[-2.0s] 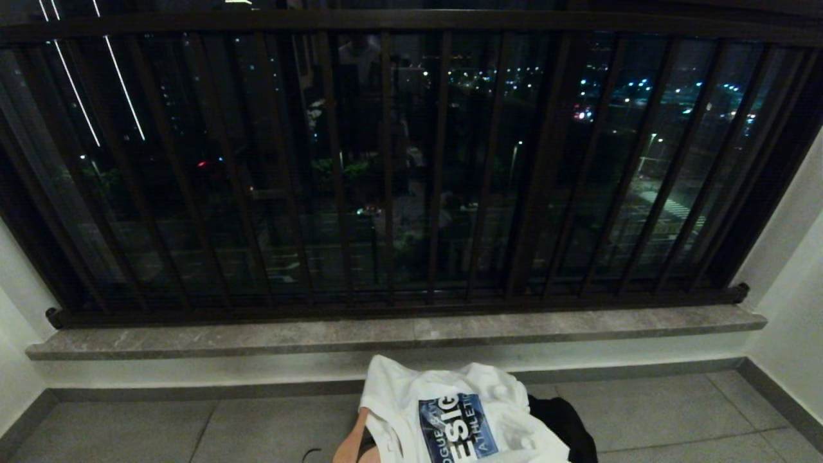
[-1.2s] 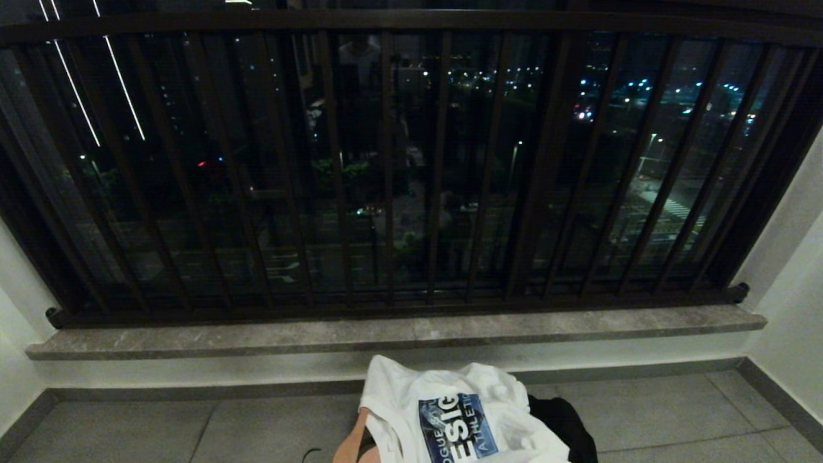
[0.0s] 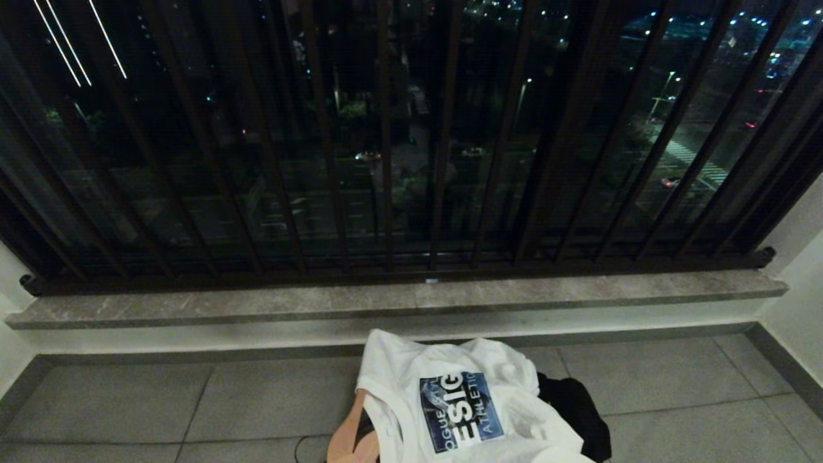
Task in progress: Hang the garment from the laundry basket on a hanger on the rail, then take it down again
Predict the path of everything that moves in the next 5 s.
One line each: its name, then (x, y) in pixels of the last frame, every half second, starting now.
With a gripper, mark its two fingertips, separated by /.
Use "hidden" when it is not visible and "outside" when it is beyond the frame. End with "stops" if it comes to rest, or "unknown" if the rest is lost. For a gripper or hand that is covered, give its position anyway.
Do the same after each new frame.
white printed T-shirt on wooden hanger: (454, 410) (457, 401) (459, 394) stops
black robot gripper: outside outside outside outside outside (695, 419)/(711, 409) (507, 443)/(550, 421) (426, 454)/(466, 441) (365, 462)/(403, 457) (358, 462)/(395, 457) (352, 462)/(388, 457)

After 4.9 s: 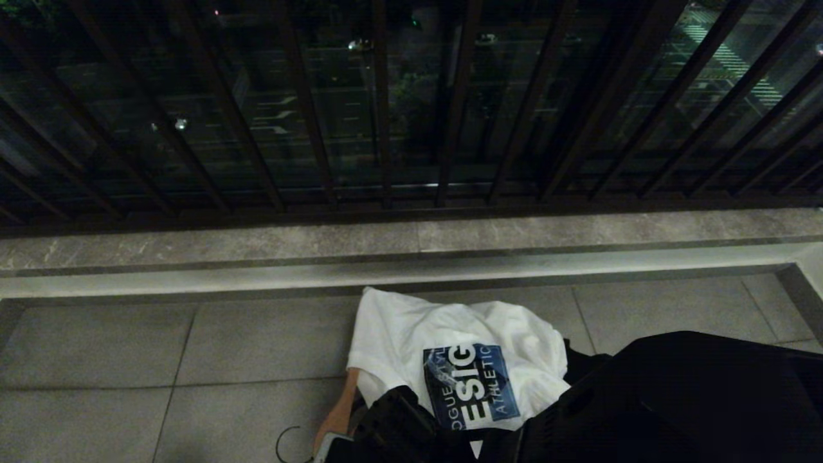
black robot gripper: (352, 462)/(388, 457) (352, 462)/(388, 457) (345, 462)/(377, 462) (342, 462)/(359, 462) (343, 462)/(355, 460) (336, 460)/(349, 448) (333, 449)/(347, 437) (331, 438)/(346, 427) (333, 440)/(348, 430) (338, 451)/(352, 443) (343, 462)/(357, 456)

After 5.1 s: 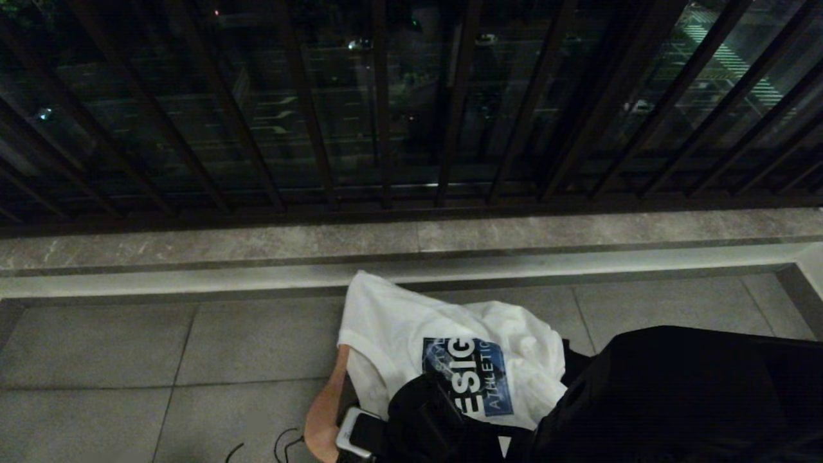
black robot gripper: (343, 462)/(358, 458) (334, 462)/(348, 460) (325, 462)/(339, 462) (322, 462)/(338, 462) (324, 462)/(351, 462) (323, 462)/(361, 459) (311, 462)/(351, 450) (308, 462)/(346, 450) (307, 462)/(346, 451) (310, 462)/(348, 435) (310, 450)/(348, 415)

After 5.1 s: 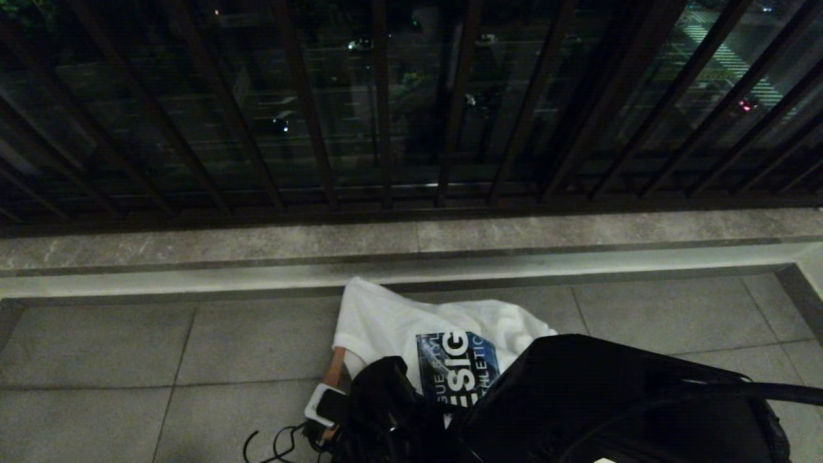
white printed T-shirt on wooden hanger: (450, 379) (450, 378) (450, 379) (450, 379) (450, 379) (452, 376) (454, 373) (460, 366) (473, 355) (505, 351) (544, 347)
black robot gripper: (310, 448)/(348, 413) (313, 443)/(351, 408) (315, 450)/(351, 413) (316, 451)/(352, 412) (317, 449)/(346, 414) (319, 440)/(340, 419) (321, 426)/(336, 415) (321, 409)/(337, 397) (331, 367)/(359, 354) (370, 331)/(411, 315) (487, 342)/(517, 311)

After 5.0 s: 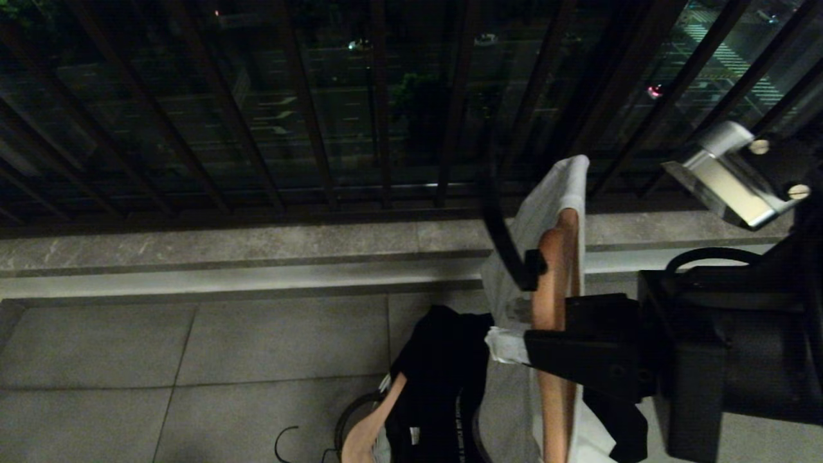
white printed T-shirt on wooden hanger: (544, 347) (601, 345) (669, 339) (693, 344) (696, 349) (697, 353) (698, 356) (700, 358) (702, 359) (709, 359) (723, 364)
black robot gripper: (487, 342)/(517, 311) (614, 350)/(621, 318) outside outside outside outside outside outside outside outside outside

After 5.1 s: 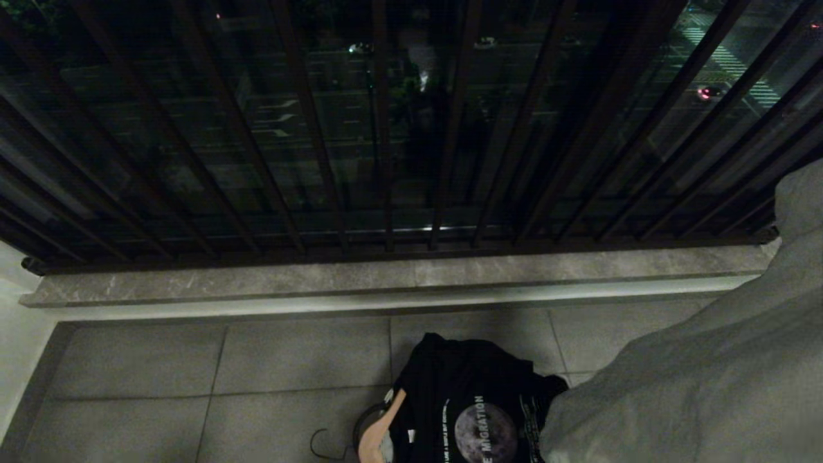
white printed T-shirt on wooden hanger: (727, 367) (729, 360) (722, 358) (720, 361) (721, 361) (721, 360) (724, 364) (729, 371) (743, 392) (762, 419) (774, 428)

